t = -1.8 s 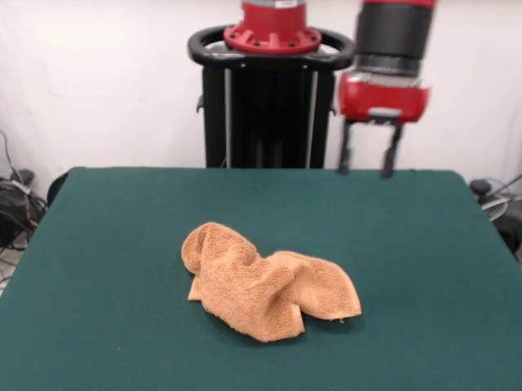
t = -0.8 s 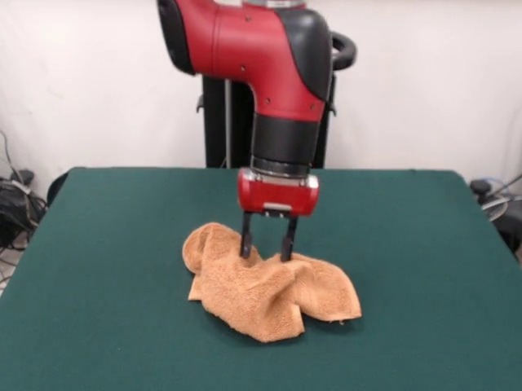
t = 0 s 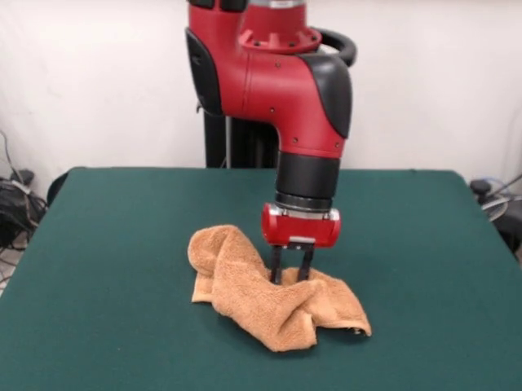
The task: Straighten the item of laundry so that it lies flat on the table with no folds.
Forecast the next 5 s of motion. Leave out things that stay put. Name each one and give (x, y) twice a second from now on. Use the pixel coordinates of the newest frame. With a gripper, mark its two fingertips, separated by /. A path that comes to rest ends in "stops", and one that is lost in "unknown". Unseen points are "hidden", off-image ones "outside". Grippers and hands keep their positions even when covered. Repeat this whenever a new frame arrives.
orange towel: (272, 290) (296, 284) (335, 248) (358, 209) (302, 183) (197, 173) (157, 201) (219, 229) (259, 240) (304, 238) (346, 223)
gripper: (303, 289)/(281, 288) (305, 272)/(305, 272) (352, 215)/(352, 215) (363, 159)/(363, 159) (316, 111)/(316, 111) (218, 78)/(218, 78) (164, 83)/(164, 83) (219, 136)/(219, 136) (282, 146)/(282, 146) (330, 142)/(330, 142) (375, 134)/(375, 134)

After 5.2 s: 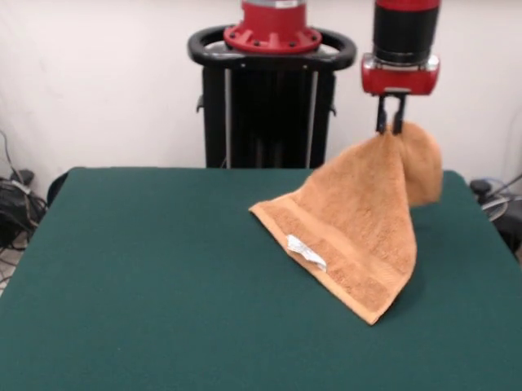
orange towel: (359, 218) (364, 223) (368, 226) (368, 226) (368, 226) (368, 226) (368, 226) (368, 225) (372, 226) (354, 230) (330, 244)
gripper: (388, 130)/(388, 130) (419, 125)/(392, 124) (423, 103)/(394, 101) (363, 159)/(334, 153) (300, 201)/(275, 193) (282, 213)/(259, 206) (288, 219)/(267, 214) (288, 218)/(272, 215) (294, 212)/(294, 212) (279, 196)/(279, 196) (243, 190)/(243, 190)

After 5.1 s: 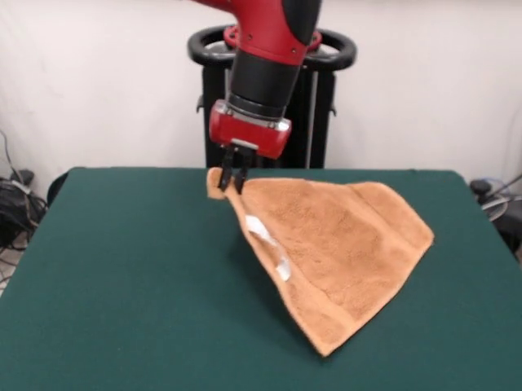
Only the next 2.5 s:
orange towel: (325, 248) (288, 264) (273, 269) (270, 272) (264, 275) (263, 275)
gripper: (250, 191)/(250, 191) (215, 192)/(215, 192) (181, 200)/(181, 200) (179, 212)/(179, 212) (192, 215)/(165, 209) (245, 197)/(217, 190)

